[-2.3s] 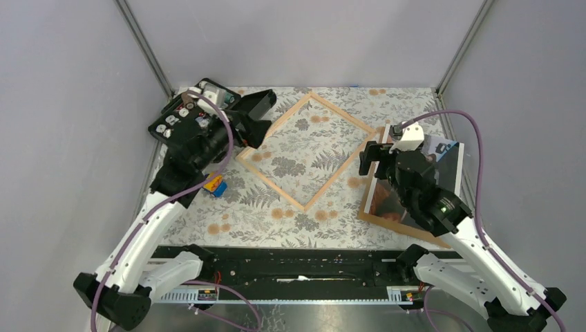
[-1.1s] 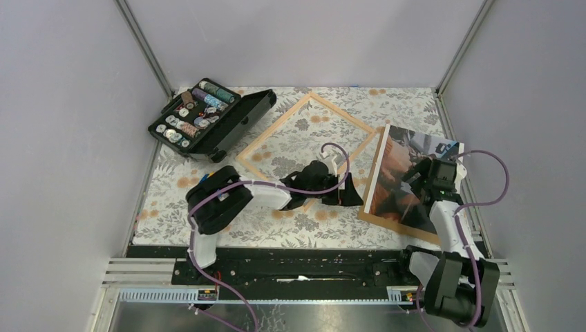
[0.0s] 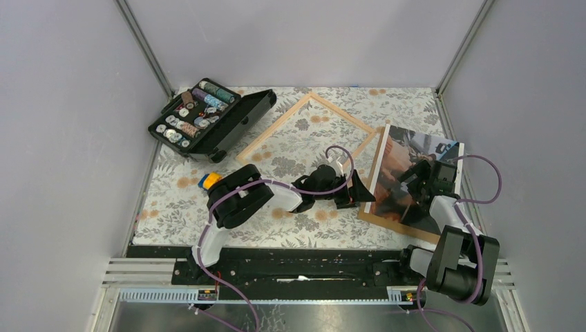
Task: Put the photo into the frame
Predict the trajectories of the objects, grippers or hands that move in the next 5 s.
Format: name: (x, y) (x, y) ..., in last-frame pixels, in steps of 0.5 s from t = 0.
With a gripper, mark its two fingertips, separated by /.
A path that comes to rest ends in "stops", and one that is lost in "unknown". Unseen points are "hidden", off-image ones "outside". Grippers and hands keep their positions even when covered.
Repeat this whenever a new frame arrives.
robot's left gripper: (361, 204)/(375, 198) (364, 199)/(368, 197) (361, 195)/(361, 195) (324, 167)/(324, 167) (285, 173)/(285, 173) (277, 174)/(277, 174) (277, 174)/(277, 174) (279, 177)/(279, 177) (270, 180)/(283, 175) (258, 127)/(281, 125) (268, 95)/(292, 98)
robot's right gripper: (399, 178)/(413, 196) (397, 177)/(411, 195) (391, 174)/(405, 191) (379, 172)/(392, 186) (375, 170)/(386, 187) (367, 166)/(374, 181) (361, 163)/(362, 171) (354, 157)/(355, 164) (354, 162)/(354, 162) (354, 163)/(354, 163) (349, 161)/(349, 161)

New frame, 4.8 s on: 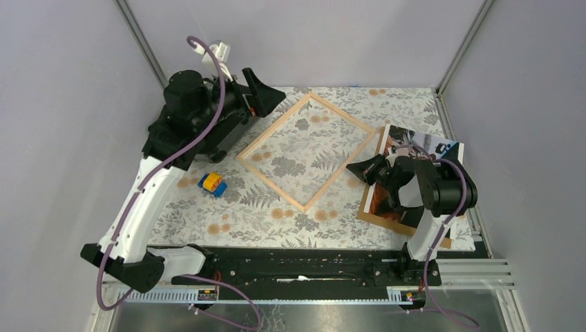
robot's left gripper: (262, 92)/(284, 93) (258, 108)/(285, 114) (248, 106)/(275, 112) stops
robot's right gripper: (348, 165)/(348, 165) (343, 153)/(343, 153) (336, 146)/(336, 146) (332, 143)/(332, 143) (332, 145)/(332, 145) (333, 145)/(333, 145) (332, 143)/(332, 143) (329, 141)/(329, 141) (328, 139)/(328, 139) (324, 139)/(324, 139) (322, 140)/(322, 140)

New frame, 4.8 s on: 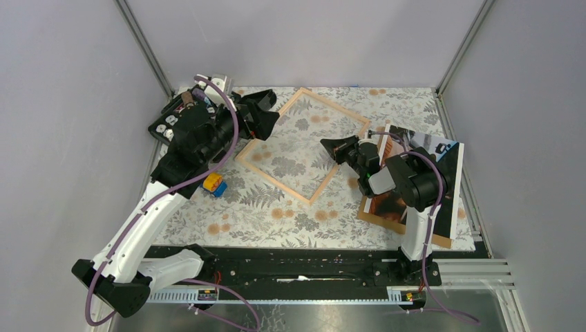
light wooden picture frame: (303, 144) (302, 143) (302, 142) (301, 142) (300, 141) (300, 141) (304, 145) (312, 154) (320, 165) stops
robot's right gripper: (322, 140)/(322, 140) (322, 141)/(322, 141) (320, 143)/(320, 143) (319, 143)/(319, 143) (317, 142)/(319, 148) (310, 142)/(324, 156) (315, 150)/(332, 162) (335, 168)/(355, 177) (346, 169)/(368, 178) (333, 185)/(353, 192) (332, 185)/(352, 193)

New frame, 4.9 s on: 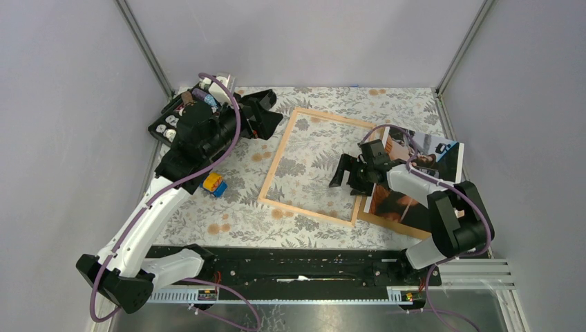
robot's left gripper: (257, 109)/(281, 114) (257, 109)/(281, 114) (257, 109)/(282, 114) (265, 112)/(289, 120) (332, 183)/(351, 190) (358, 206)/(377, 212) (358, 204)/(378, 208) (363, 204)/(381, 208) (367, 205)/(387, 206) stops
robot's right gripper: (330, 185)/(350, 193) (343, 183)/(365, 189) (332, 184)/(351, 192) (350, 168)/(370, 178) (386, 178)/(404, 195) (405, 187)/(417, 206) (400, 187)/(412, 205) stops

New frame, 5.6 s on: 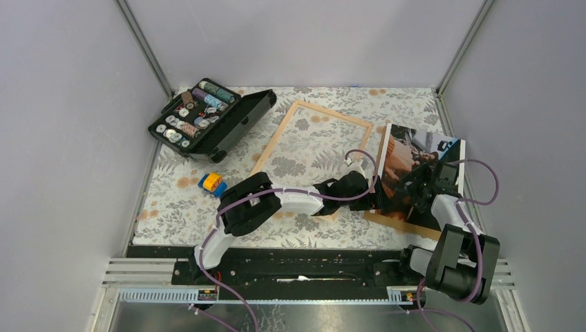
photo print with white back: (420, 177) (420, 177) (419, 177) (419, 177) (419, 177) (415, 173) (411, 164) (408, 155) (408, 146) (409, 139) (407, 132)
robot's left gripper: (371, 206)/(391, 203) (359, 205)/(380, 210) (344, 198)/(365, 208) (322, 195)/(338, 210) (313, 201)/(329, 216) (315, 201)/(331, 217) (317, 204)/(333, 219) (317, 204)/(333, 218) (318, 204)/(335, 217) (313, 192)/(334, 205) (298, 163)/(322, 176)
robot's right gripper: (397, 182)/(409, 199) (388, 178)/(399, 195) (393, 177)/(412, 194) (467, 200)/(472, 227) (459, 213)/(462, 239) (447, 206)/(450, 230) (446, 197)/(449, 218) (444, 191)/(446, 204) (441, 193)/(441, 195) (440, 158)/(440, 158) (417, 133)/(417, 133)

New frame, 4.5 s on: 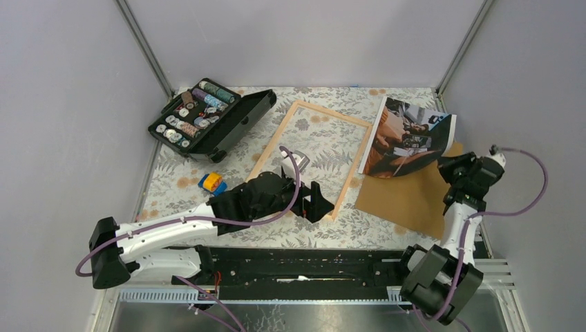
photo print with white back: (409, 139) (407, 132) (378, 134) (350, 134) (336, 134) (333, 134) (332, 134) (332, 134) (329, 134) (314, 147) (315, 151)
robot's left gripper: (313, 192)/(334, 205) (297, 162)/(321, 175) (254, 128)/(284, 138) (209, 121)/(243, 125) (200, 130)/(235, 131) (209, 130)/(245, 132) (220, 132)/(255, 136) (224, 133)/(258, 137) (224, 134)/(259, 138) (222, 134)/(257, 139) (220, 134)/(254, 138)
robot's right gripper: (440, 158)/(440, 158) (417, 132)/(417, 132) (354, 126)/(354, 126) (310, 142)/(310, 142) (281, 166)/(281, 166) (321, 150)/(337, 157) (367, 142)/(379, 155) (363, 141)/(368, 152) (364, 147)/(364, 147) (349, 159)/(349, 159) (344, 172)/(344, 172)

